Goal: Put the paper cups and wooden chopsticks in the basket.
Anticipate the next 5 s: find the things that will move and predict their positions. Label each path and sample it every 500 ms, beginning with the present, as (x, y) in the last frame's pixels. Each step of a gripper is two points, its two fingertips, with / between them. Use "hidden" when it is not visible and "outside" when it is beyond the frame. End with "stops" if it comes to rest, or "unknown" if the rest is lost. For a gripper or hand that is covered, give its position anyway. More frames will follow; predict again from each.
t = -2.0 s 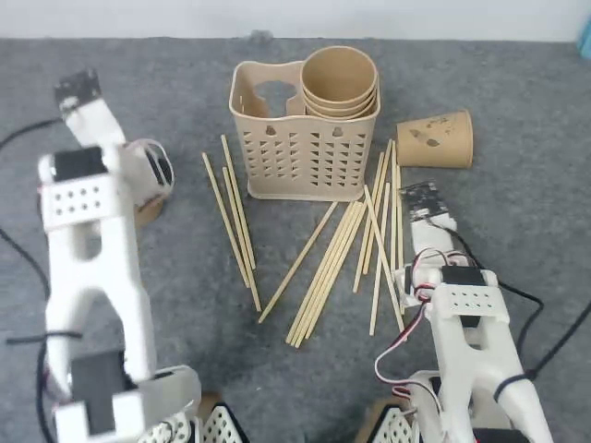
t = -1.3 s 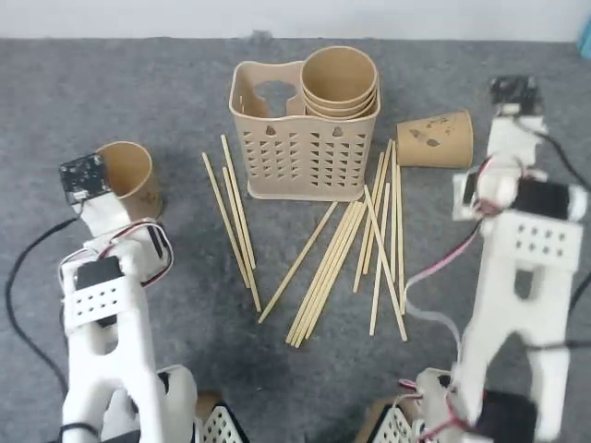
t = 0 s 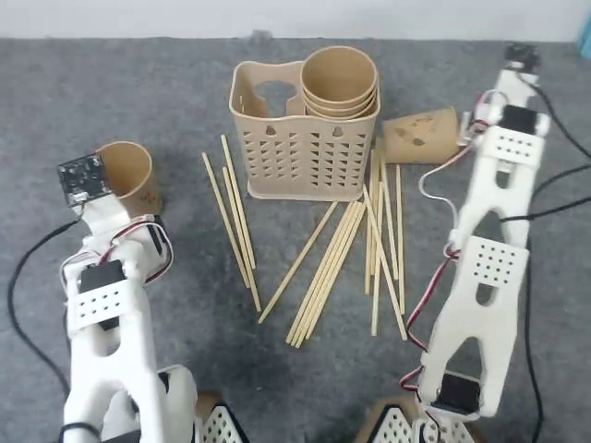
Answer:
brown paper cup: (421, 137) (403, 139) (406, 142) (407, 143) (405, 143) (405, 143) (407, 140) (410, 135) (413, 131) (469, 139) (476, 170)
right gripper: (468, 140)/(488, 145) (430, 139)/(451, 141) (441, 133)/(461, 137) (450, 152)/(471, 156) (426, 151)/(449, 153) (417, 169)/(445, 168) (418, 167)/(443, 168) (419, 160)/(441, 163) (420, 152)/(439, 158) (459, 158)/(485, 163) (463, 184)/(499, 185)

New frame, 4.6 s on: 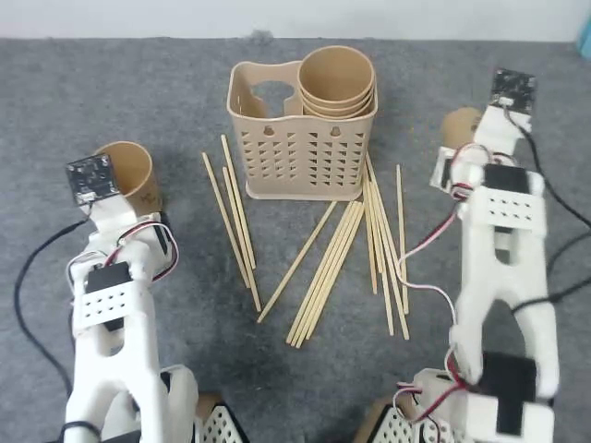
brown paper cup: (480, 141) (474, 178) (476, 214) (491, 243) (466, 260) (434, 258) (451, 257) (467, 256) (466, 251) stops
left gripper: (161, 230)/(142, 237) (160, 230)/(142, 237) (159, 230)/(140, 237) (157, 230)/(139, 237) (157, 230)/(139, 237) (157, 230)/(139, 237) (157, 230)/(139, 237) (156, 230)/(138, 237) (133, 207)/(113, 216) (124, 180)/(101, 190) (144, 170)/(118, 175)
right gripper: (466, 159)/(494, 164) (464, 191)/(499, 190) (477, 227)/(507, 213) (492, 259)/(513, 231) (459, 268)/(482, 240) (448, 254)/(472, 233) (480, 254)/(501, 246) (508, 256)/(526, 261) (496, 273)/(512, 280) (494, 279)/(508, 284) (494, 279)/(508, 284)

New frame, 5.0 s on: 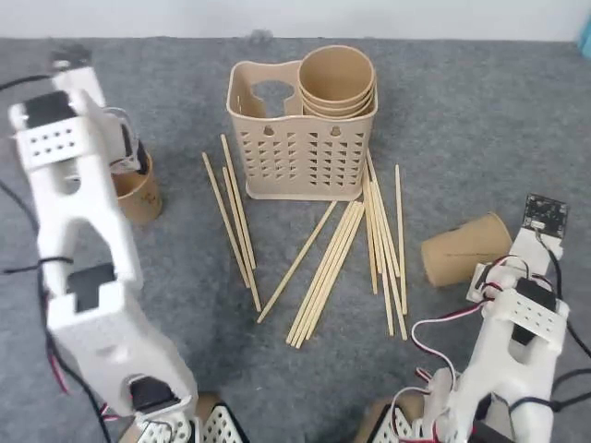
brown paper cup: (132, 183) (132, 183) (131, 183) (122, 175) (111, 127) (197, 45) (287, 32) (307, 52) (327, 77) (334, 89) (334, 89)
left gripper: (144, 170)/(118, 175) (153, 157)/(124, 164) (163, 171)/(137, 176) (145, 168)/(137, 170) (136, 118)/(128, 120) (221, 31)/(213, 31) (311, 9)/(303, 8) (343, 32)/(334, 30) (370, 33)/(324, 22) (241, 10)/(179, 5) (125, 79)/(87, 83)

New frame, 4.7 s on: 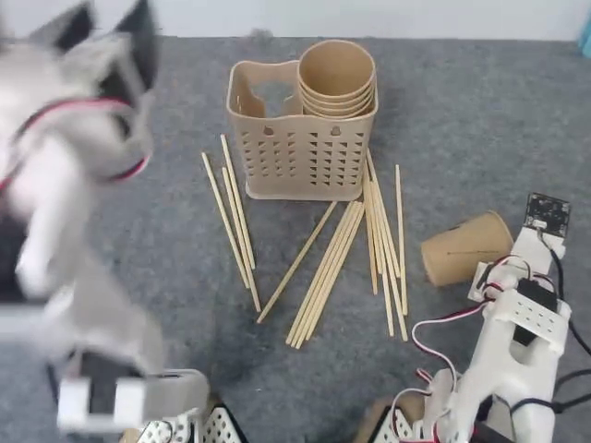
brown paper cup: (466, 249) (468, 252) (469, 253) (469, 253) (459, 251) (434, 262) (426, 267) (428, 265) (426, 251) (434, 183) (423, 96)
left gripper: (146, 0)/(90, 2) (112, 132)/(84, 138) (120, 221)/(105, 228) (136, 248)/(122, 255) stops
right gripper: (495, 278)/(509, 283) (498, 265)/(513, 271) (516, 243)/(533, 250) (517, 232)/(537, 242) (497, 230)/(516, 240) (444, 243)/(464, 246) (439, 244)/(460, 244) (451, 253)/(471, 252) (451, 253)/(465, 252) (467, 183)/(475, 184) (463, 96)/(470, 97)

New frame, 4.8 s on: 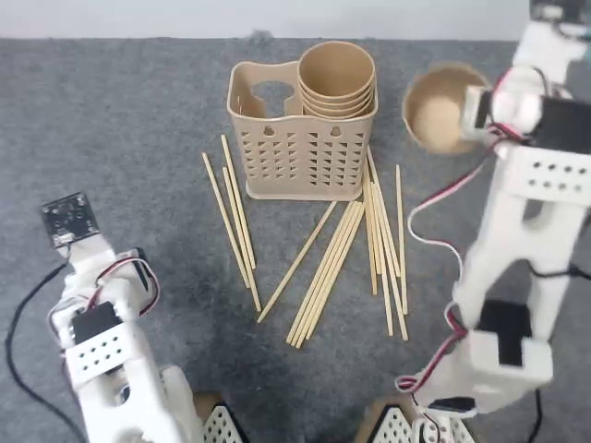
brown paper cup: (446, 111) (389, 73) (349, 59) (335, 81) stops
wooden chopstick: (401, 240) (401, 240) (401, 240) (401, 240) (401, 240) (401, 240) (401, 240) (401, 240) (401, 240) (409, 247) (432, 223)
right gripper: (484, 113)/(491, 113) (431, 71)/(438, 71) (394, 47)/(407, 46) (382, 48)/(408, 45) (411, 78)/(437, 76) (431, 168)/(455, 168) (411, 210)/(433, 209) (402, 221)/(422, 221) (396, 225)/(414, 224) (406, 233)/(414, 233) (430, 207)/(437, 207)

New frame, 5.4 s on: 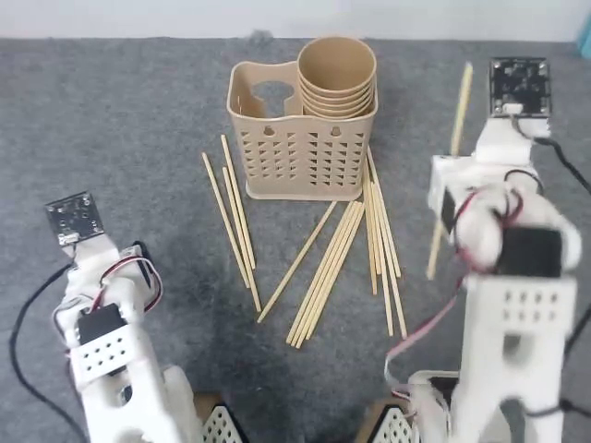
wooden chopstick: (450, 171) (349, 57) (290, 28) (276, 45) (282, 70) (293, 99) stops
right gripper: (448, 161)/(455, 162) (342, 46)/(354, 42) (277, 0)/(287, 0) (263, 0)/(273, 0) (279, 3)/(291, 2) (302, 40)/(324, 36) (359, 158)/(380, 152) (379, 219)/(398, 215) (388, 237)/(405, 237) (400, 247)/(416, 248) (413, 258)/(429, 259)

